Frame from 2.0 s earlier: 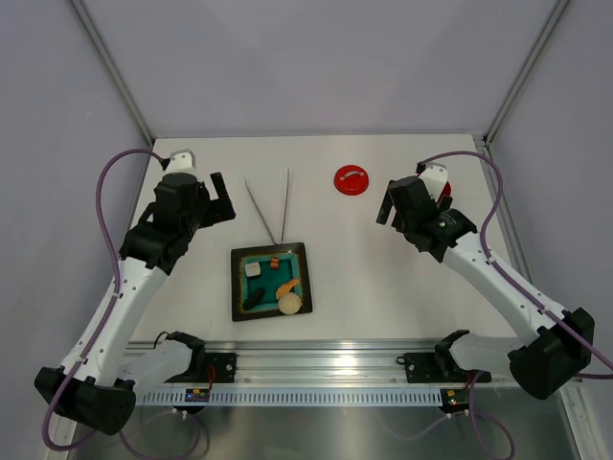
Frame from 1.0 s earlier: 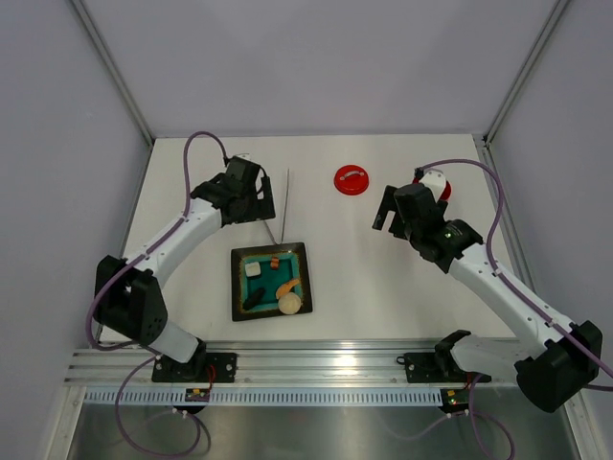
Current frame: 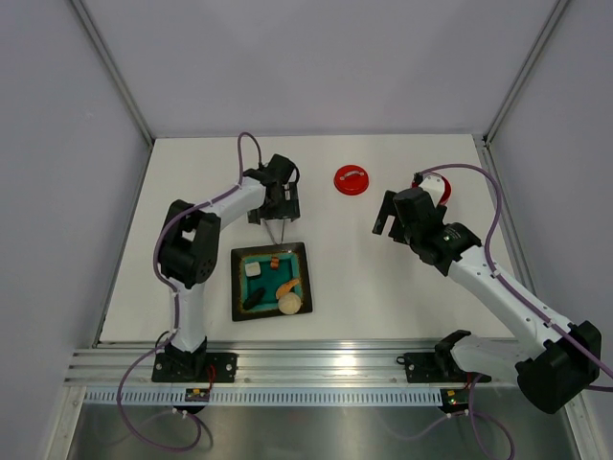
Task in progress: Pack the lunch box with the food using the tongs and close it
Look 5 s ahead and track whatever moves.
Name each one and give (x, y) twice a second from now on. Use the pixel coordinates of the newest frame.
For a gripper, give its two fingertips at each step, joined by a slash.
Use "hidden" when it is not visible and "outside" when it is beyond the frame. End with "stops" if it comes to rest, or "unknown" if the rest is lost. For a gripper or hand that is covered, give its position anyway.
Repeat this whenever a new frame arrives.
metal tongs: (273, 205) (269, 204) (266, 202) (265, 201) (261, 200) (256, 210) (253, 229) (250, 243) (248, 251) (247, 261) (250, 275)
robot's left gripper: (261, 223)/(290, 220) (257, 219)/(281, 217) (252, 212)/(281, 210) (252, 216)/(279, 211) (258, 212)/(265, 212) (251, 187)/(258, 186) (248, 229)/(254, 229) (242, 254)/(255, 256) (241, 253)/(251, 255) (237, 266)/(248, 268) (243, 277)/(256, 280)

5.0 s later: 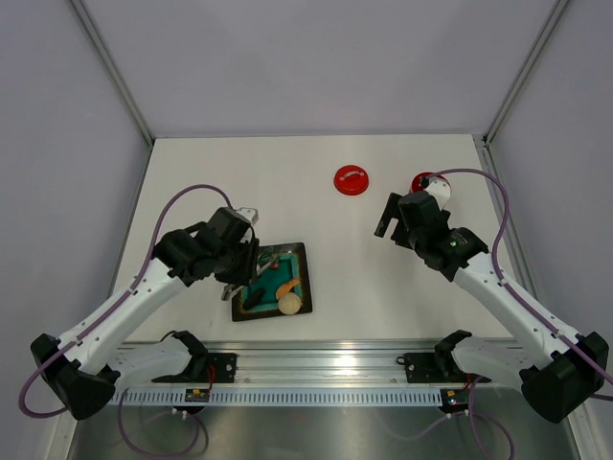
metal tongs: (250, 276) (259, 277) (261, 280) (264, 282) (263, 281) (260, 276) (270, 252) (284, 241) (301, 243) (310, 242) (315, 242)
red cylindrical lunch box: (425, 202) (425, 202) (425, 202) (425, 202) (425, 202) (423, 203) (403, 208) (359, 229) (348, 235) stops
small reddish-brown meat piece: (275, 263) (275, 263) (275, 263) hidden hidden (278, 249) (292, 221) (313, 211) (333, 215) (342, 217) (346, 218)
robot's left gripper: (243, 277)/(256, 279) (251, 281)/(264, 283) (250, 284)/(264, 286) (254, 288)/(265, 290) (254, 287)/(264, 288) (253, 281)/(263, 282) (261, 260)/(271, 262) (280, 246)/(289, 248) (293, 248)/(301, 251) (306, 246)/(315, 249) (308, 246)/(317, 249)
robot's right gripper: (381, 223)/(414, 234) (381, 224)/(413, 234) (381, 224)/(413, 235) (393, 221)/(425, 234) (463, 189)/(481, 217) (455, 187)/(465, 214) (420, 194)/(433, 218) (368, 218)/(386, 238) (357, 223)/(377, 242) (377, 210)/(399, 230) (395, 213)/(416, 235)

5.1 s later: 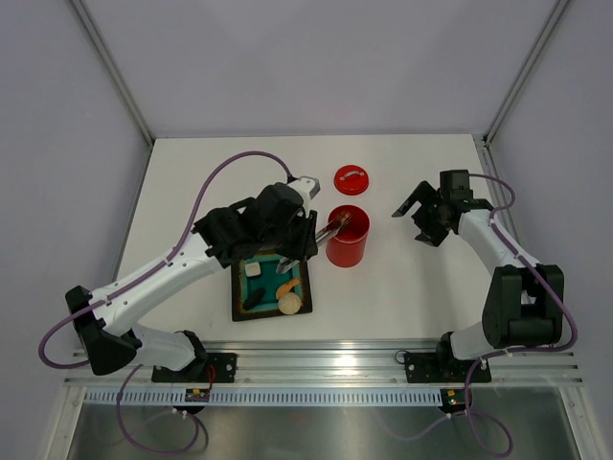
metal tongs: (315, 242) (317, 243) (318, 243) (317, 242) (300, 253) (257, 288) (255, 303) (257, 309) stops
robot's left gripper: (308, 247)/(316, 250) (310, 248)/(318, 251) (309, 248)/(320, 252) (310, 248)/(321, 252) (296, 245)/(301, 247) (248, 296)/(254, 298) (246, 308)/(257, 311) (244, 315)/(258, 319) (245, 319)/(259, 323) (244, 319)/(260, 324) (250, 320)/(253, 321)

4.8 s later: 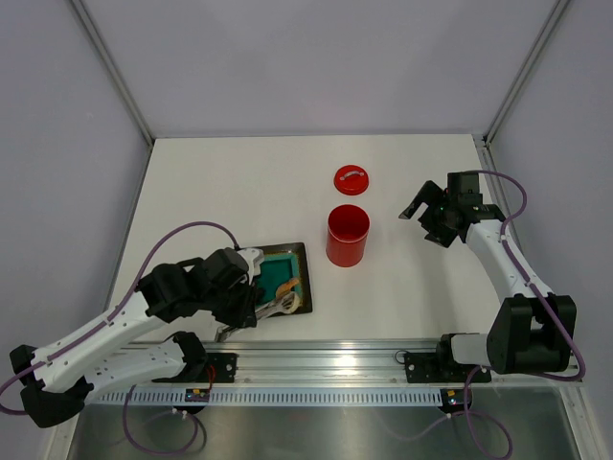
metal tongs: (258, 317) (253, 302) (269, 266) (308, 238) (321, 237) (321, 241) (321, 246) (322, 249) (321, 249) (317, 245) (289, 258)
round beige bun: (288, 303) (289, 282) (306, 238) (342, 212) (353, 213) (353, 220) (353, 226) (353, 230) hidden hidden hidden
robot's left gripper: (249, 321)/(255, 323) (248, 308)/(252, 310) (262, 271)/(265, 273) (302, 244)/(306, 246) (315, 244)/(318, 245) (311, 253)/(319, 256) (310, 253)/(321, 258) (311, 252)/(324, 258) (309, 252)/(325, 259) (313, 252)/(319, 256) (283, 245)/(289, 248)

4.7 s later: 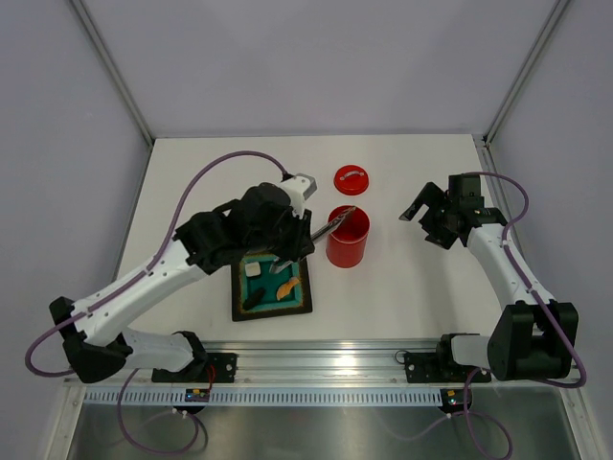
metal tongs: (313, 239) (267, 275) (257, 292) (257, 300) (256, 302) (255, 300) stops
orange fried shrimp: (287, 287) (287, 287) (287, 287) (287, 287) (287, 287) (284, 286) (279, 284) (278, 283) stops
robot's left gripper: (307, 245)/(313, 248) (256, 277)/(265, 281) (249, 301)/(261, 306) (247, 302)/(262, 309) (247, 306)/(262, 313) (248, 307)/(258, 312) (246, 300)/(254, 303) (242, 300)/(256, 305) (243, 301)/(259, 307) (242, 302)/(259, 308) (244, 306)/(256, 310)

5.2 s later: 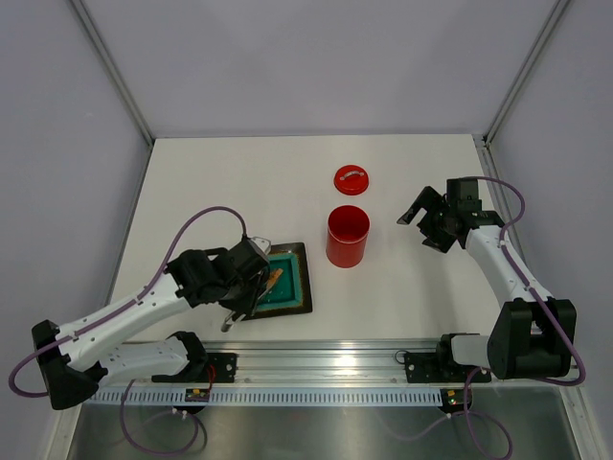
metal tongs: (249, 302) (249, 299) (249, 296) (249, 284) (252, 270) (249, 278) (260, 267) (273, 252) (294, 240) (316, 239) (321, 246)
orange fried shrimp: (273, 280) (272, 278) (271, 276) (275, 262) (283, 243) (280, 252) (293, 241) (309, 225) (331, 215) (353, 217) (355, 228)
robot's left gripper: (244, 304)/(254, 308) (244, 300)/(252, 303) (242, 299)/(249, 302) (243, 290)/(250, 292) (248, 272)/(255, 274) (244, 281)/(250, 283) (247, 296)/(254, 297) (256, 266)/(263, 268) (290, 246)/(297, 249) (311, 245)/(317, 248) (314, 251)/(320, 255)

